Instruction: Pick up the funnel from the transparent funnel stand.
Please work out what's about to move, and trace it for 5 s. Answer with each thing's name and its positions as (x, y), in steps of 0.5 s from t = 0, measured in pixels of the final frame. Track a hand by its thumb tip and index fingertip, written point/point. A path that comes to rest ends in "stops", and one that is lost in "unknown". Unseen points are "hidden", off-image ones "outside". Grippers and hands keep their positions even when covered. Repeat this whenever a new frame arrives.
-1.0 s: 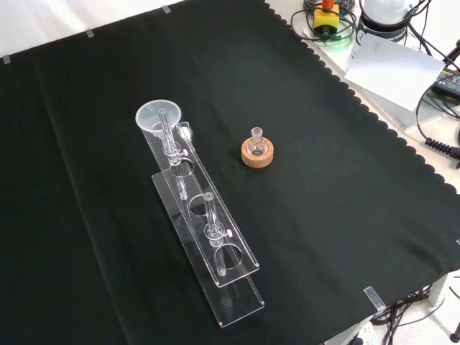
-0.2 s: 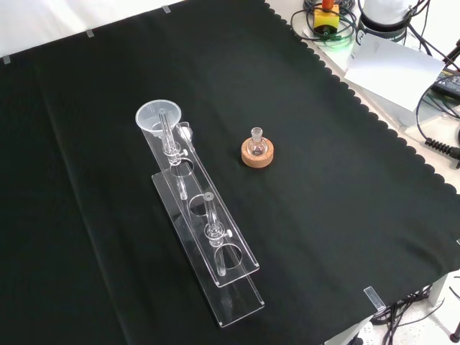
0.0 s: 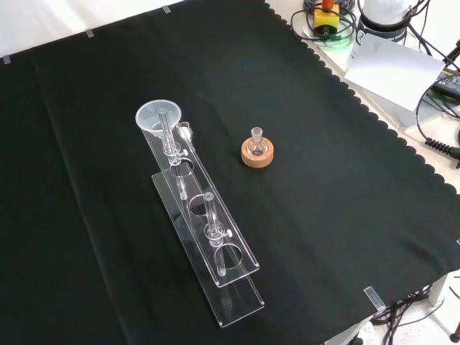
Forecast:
white five-fingered robot hand: outside outside outside (164, 32)/(122, 29) (165, 65)/(123, 66) (172, 90)/(128, 93) (184, 102)/(128, 101) (193, 108)/(127, 107) (198, 111)/(126, 112) (198, 113)/(126, 118) (198, 117)/(126, 124)

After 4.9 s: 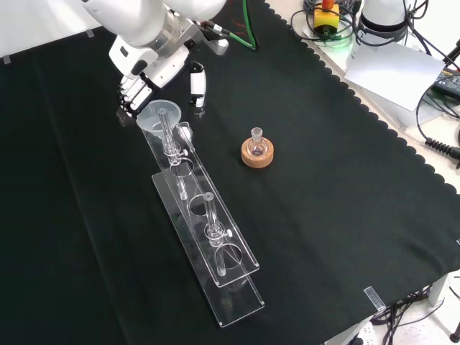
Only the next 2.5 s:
translucent plastic funnel: (159, 124) (159, 124) (159, 124) (160, 122) (162, 103) (158, 68)
white five-fingered robot hand: (198, 116)/(126, 123) (196, 120)/(126, 128) (194, 125)/(127, 132) (188, 123)/(129, 131) (192, 106)/(133, 110) (188, 73)/(126, 73)

